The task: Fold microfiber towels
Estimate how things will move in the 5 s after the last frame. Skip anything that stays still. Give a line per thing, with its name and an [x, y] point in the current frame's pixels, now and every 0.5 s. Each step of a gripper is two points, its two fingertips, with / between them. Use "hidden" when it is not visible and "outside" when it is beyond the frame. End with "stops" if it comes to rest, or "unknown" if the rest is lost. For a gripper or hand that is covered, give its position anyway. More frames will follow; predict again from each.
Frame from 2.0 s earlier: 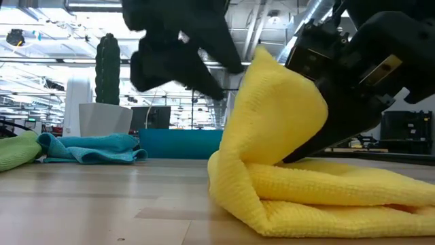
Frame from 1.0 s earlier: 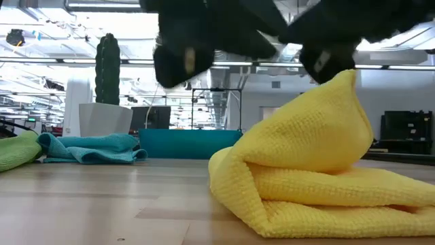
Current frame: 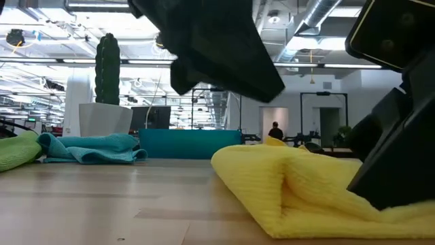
yellow microfiber towel: [336, 193] [367, 193] [367, 191] [367, 188] [370, 181] [370, 180] [377, 182] [384, 185] [384, 185] [381, 181] [343, 170]
robot's left gripper: [274, 101]/[280, 95] [297, 182]/[304, 181] [307, 183]/[315, 182] [300, 136]/[306, 133] [281, 74]/[285, 68] [269, 65]/[274, 59] [270, 71]/[276, 66] [254, 71]/[260, 65] [233, 45]/[238, 38] [205, 51]/[209, 45] [166, 17]/[169, 12]
robot's right gripper: outside outside [327, 141]/[324, 144] outside [390, 203]/[384, 202] [326, 83]/[324, 83] [319, 176]/[319, 176] [334, 102]/[332, 107] [332, 112]/[315, 123] [357, 192]/[338, 187] [337, 176]/[336, 176]

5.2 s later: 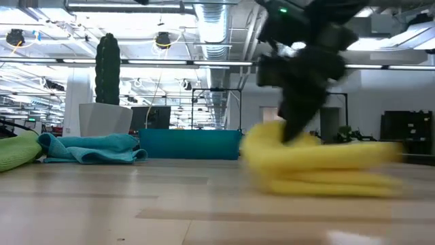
yellow microfiber towel: [318, 165] [186, 130] [174, 122] [184, 126] [192, 132] stops
blue microfiber towel: [92, 149] [92, 147] [93, 149] [93, 149] [93, 149] [93, 149] [93, 149] [93, 149] [92, 150] [105, 131] [126, 98]
robot's left gripper: [149, 5]/[151, 0] outside outside outside outside [109, 4]/[111, 2] [103, 88]/[105, 86] [115, 110]/[119, 108] [113, 148]/[114, 150] [126, 120]/[126, 120] [151, 2]/[151, 1]
robot's right gripper: [286, 146]/[286, 146] [190, 100]/[191, 101] [193, 103]/[194, 104] [214, 118]/[215, 119] [217, 120]/[226, 124] [216, 85]/[229, 92] [229, 23]/[239, 35] outside/[264, 5] outside/[269, 0] outside/[270, 0] outside

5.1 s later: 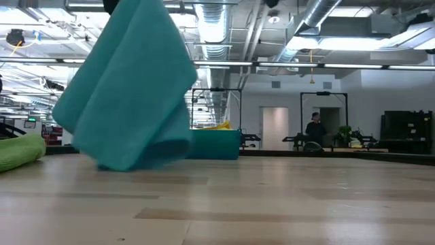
blue microfiber towel: [130, 92] [135, 93] [139, 93] [139, 93] [142, 95] [145, 96] [157, 104] [204, 140] [221, 159] stops
robot's left gripper: outside outside outside outside outside outside [185, 7]/[186, 6] outside [225, 28]/[230, 18] [236, 88]/[240, 83] [246, 113]/[255, 110]
robot's right gripper: outside [221, 22]/[225, 44] [182, 91]/[190, 113] [160, 135]/[173, 155] [148, 129]/[156, 140] [175, 112]/[175, 112] [235, 50]/[237, 54] [234, 85]/[245, 102] [269, 120]/[276, 132] [315, 87]/[317, 101] [321, 57]/[325, 74]

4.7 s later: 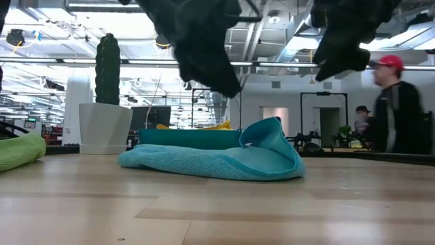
blue microfiber towel: [221, 159] [221, 159] [221, 159] [222, 158] [219, 138] [215, 103] [228, 103] [238, 101] stops
robot's left gripper: [236, 96]/[241, 92] [245, 126]/[255, 126] [245, 136]/[252, 139] [248, 138]/[249, 139] [256, 77]/[256, 77] outside outside outside outside outside outside
robot's right gripper: [315, 64]/[318, 81] [326, 57]/[329, 74] [328, 57]/[331, 74] [329, 58]/[332, 75] [318, 61]/[316, 80] [288, 31]/[276, 52] outside/[266, 32] [269, 11]/[257, 39] [273, 51]/[262, 69] [311, 94]/[294, 117] [298, 104]/[292, 123]

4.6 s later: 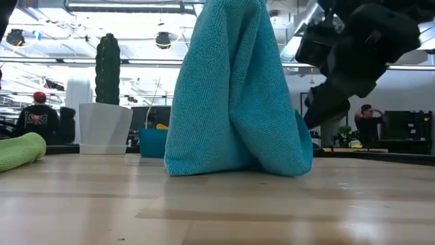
blue microfiber towel: [235, 101] [235, 101] [235, 101] [254, 84] [273, 66] [292, 49] [284, 60] [285, 119] [281, 92] [258, 45] [244, 59]
robot's left gripper: outside outside outside outside outside outside outside [97, 63]/[97, 63] outside outside [179, 4]/[179, 4]
robot's right gripper: [314, 110]/[301, 129] [299, 113]/[294, 130] [286, 126]/[286, 139] [300, 85]/[300, 85] outside outside outside outside outside outside outside

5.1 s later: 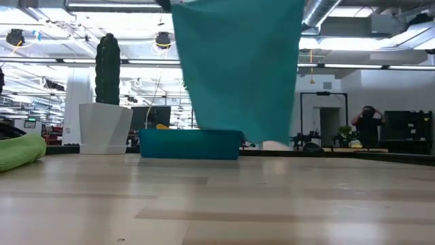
blue microfiber towel: [241, 65] [268, 88] [287, 93] [301, 88] [310, 84] [297, 88] [286, 92] [290, 97] [291, 97] [292, 97] [293, 88]
robot's left gripper: [168, 12]/[168, 12] [118, 12]/[118, 12] [49, 42]/[49, 42] outside outside [199, 4]/[200, 1] [197, 59]/[207, 45] [230, 62]/[239, 46] [263, 93]/[273, 79] [283, 88]/[286, 78] [275, 84]/[275, 84]

